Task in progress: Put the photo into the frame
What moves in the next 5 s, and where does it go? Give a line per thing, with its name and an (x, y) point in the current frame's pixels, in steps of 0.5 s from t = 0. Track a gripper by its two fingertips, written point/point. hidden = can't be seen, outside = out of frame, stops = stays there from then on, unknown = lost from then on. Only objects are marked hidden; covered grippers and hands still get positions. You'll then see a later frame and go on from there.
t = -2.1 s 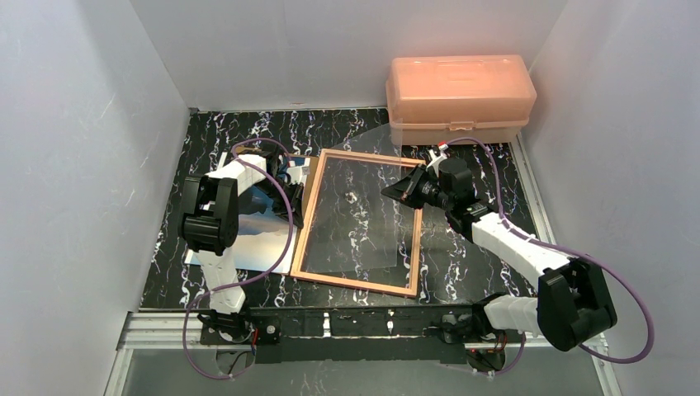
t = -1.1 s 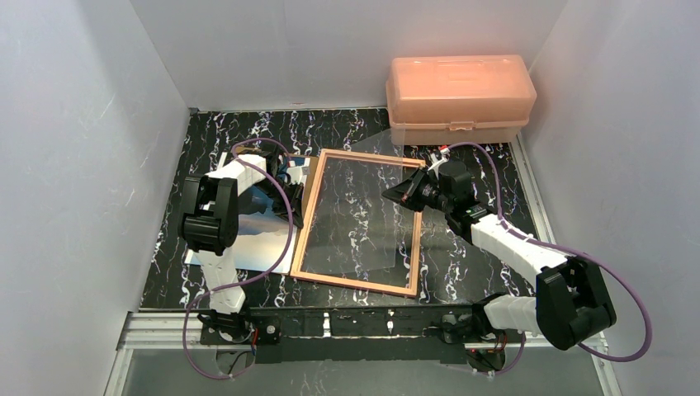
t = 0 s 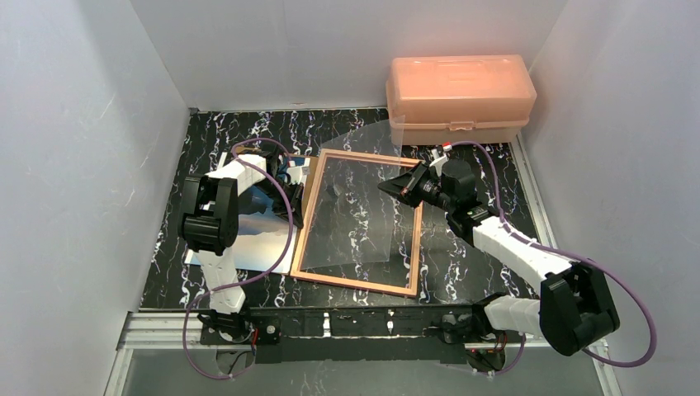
robot's right gripper: (379, 185)/(379, 185) (385, 193)/(385, 193) (385, 193)/(385, 193) (384, 192)/(384, 192) (383, 189)/(383, 189) (383, 190)/(383, 190) (384, 191)/(384, 191) (384, 192)/(384, 192) (384, 193)/(384, 193) (382, 201)/(392, 206) (381, 199)/(402, 204)

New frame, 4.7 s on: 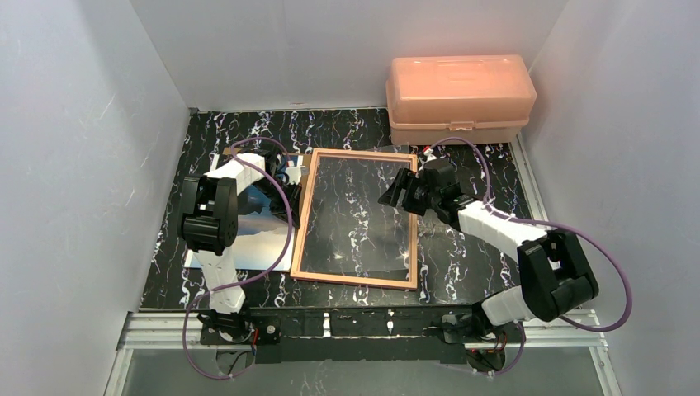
robot's right gripper: (380, 199)/(398, 206) (381, 205)/(403, 210) (380, 206)/(404, 211) (383, 209)/(409, 213) (386, 209)/(413, 212) (387, 207)/(413, 210) (384, 219)/(409, 221) (385, 226)/(410, 228) (384, 229)/(410, 230) (385, 231)/(410, 232) (380, 226)/(407, 227)

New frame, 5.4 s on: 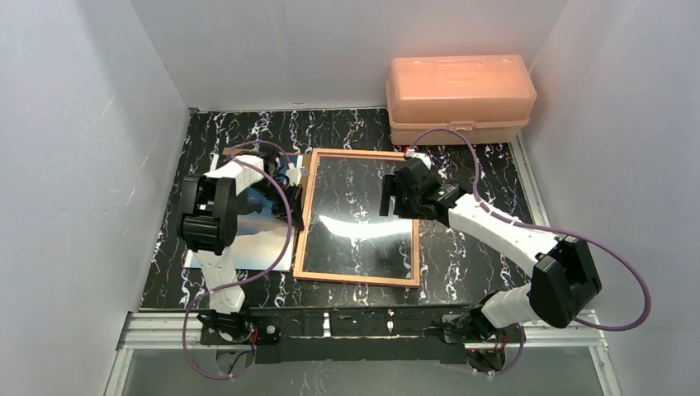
wooden picture frame: (361, 217) (361, 217) (361, 217) (366, 216) (373, 216) stops
clear plastic sheet: (361, 217) (361, 217) (361, 217) (366, 216) (373, 216) stops
robot's left gripper: (303, 229)/(304, 229) (315, 234)/(315, 234) (237, 170)/(246, 168) (193, 211)/(205, 209) (187, 214)/(199, 213) (202, 218)/(206, 218) (205, 217)/(207, 217) (206, 218)/(207, 217) (206, 218)/(207, 217) (203, 215)/(204, 215) (212, 235)/(213, 235)
robot's right gripper: (382, 210)/(410, 212) (396, 209)/(425, 214) (314, 200)/(344, 197) (273, 211)/(300, 206) (282, 212)/(309, 208) (282, 211)/(310, 210) (280, 209)/(306, 212) (280, 209)/(306, 213) (280, 208)/(306, 212) (283, 211)/(309, 215) (272, 226)/(298, 230)

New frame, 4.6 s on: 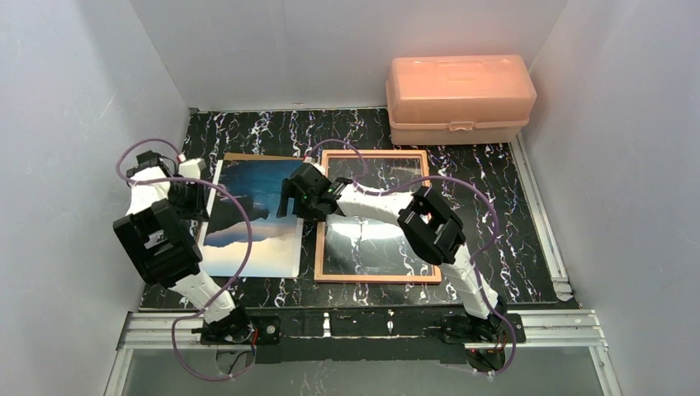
robot's left gripper: (207, 220)/(208, 220) (207, 234)/(209, 234) (201, 245)/(202, 245) stops
robot's right gripper: (279, 216)/(305, 220) (274, 229)/(301, 233) (268, 247)/(296, 250) (265, 253)/(291, 259) (267, 255)/(291, 262) (265, 255)/(288, 262) (267, 256)/(290, 264) (263, 254)/(284, 261) (267, 257)/(286, 264) stops

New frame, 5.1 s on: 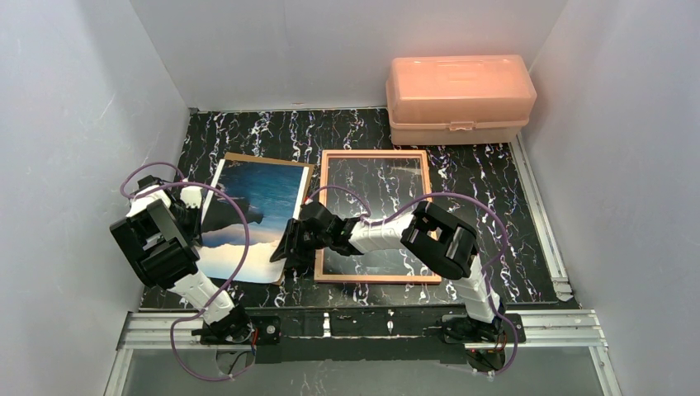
seascape photo with white back: (252, 220) (252, 220) (241, 211) (256, 168) (265, 171) (272, 173) (271, 177) (303, 180) (324, 192) (319, 205) (318, 208)
robot's left gripper: (201, 244)/(202, 244) (204, 245)/(204, 245) (190, 200)/(204, 202) (214, 191)/(241, 219) (233, 178)/(252, 212) (242, 175)/(252, 194) (250, 182)/(253, 188) (249, 183)/(249, 184) stops
robot's right gripper: (271, 259)/(283, 265) (275, 265)/(282, 268) (269, 247)/(269, 247) (267, 165)/(267, 165) (283, 137)/(283, 137) (287, 141)/(287, 141) (283, 141)/(283, 141) (289, 131)/(302, 143) (359, 169)/(368, 138) (331, 220)/(330, 186) (322, 231)/(325, 213)

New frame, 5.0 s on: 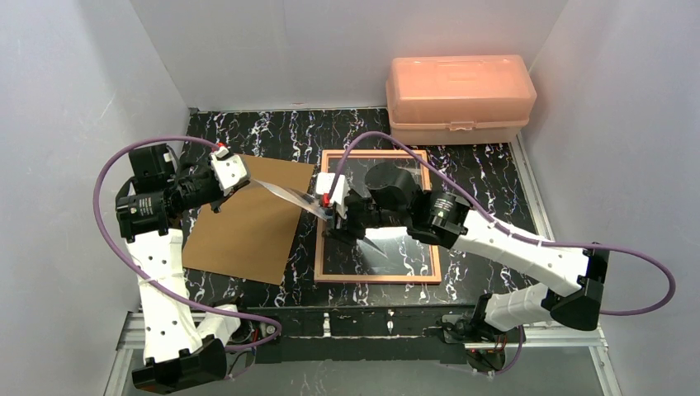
seascape photo with white back: (318, 208) (318, 202) (303, 179) (339, 187) (362, 197) (371, 206) (372, 208) (372, 209) (372, 210) (374, 212) (376, 216)
robot's left gripper: (249, 179)/(250, 180) (244, 168)/(253, 185) (207, 118)/(242, 135) (184, 117)/(223, 122) (197, 139)/(234, 146) (203, 148)/(238, 157) (203, 148)/(238, 158) (204, 151)/(239, 160) stops
robot's right gripper: (321, 234)/(324, 214) (325, 204)/(325, 204) (314, 176)/(314, 176) (361, 157)/(361, 157) (394, 168)/(394, 168) (400, 178)/(400, 178) (398, 179)/(398, 179) (397, 181)/(397, 181) (399, 179)/(399, 179) (402, 179)/(408, 178) (411, 181)/(429, 177)

